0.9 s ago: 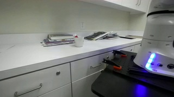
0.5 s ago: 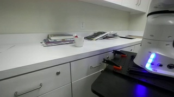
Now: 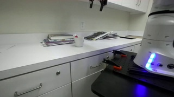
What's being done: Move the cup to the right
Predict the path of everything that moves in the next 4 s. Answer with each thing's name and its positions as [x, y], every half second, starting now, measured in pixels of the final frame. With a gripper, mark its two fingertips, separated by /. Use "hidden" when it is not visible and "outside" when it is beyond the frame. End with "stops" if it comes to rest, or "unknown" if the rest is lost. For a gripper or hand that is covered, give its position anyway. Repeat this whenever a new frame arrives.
white cup: [79, 41] [79, 41] [79, 41] [79, 41] [81, 40] [88, 39] [96, 38] [97, 39] [99, 40]
gripper: [100, 11]/[91, 9] [96, 28]/[87, 28] [90, 35]/[81, 35] [86, 39]/[83, 40] [83, 38]/[82, 38] [93, 36]/[92, 36] [101, 36]/[100, 36] [104, 36]/[103, 36] [103, 38]/[102, 38]

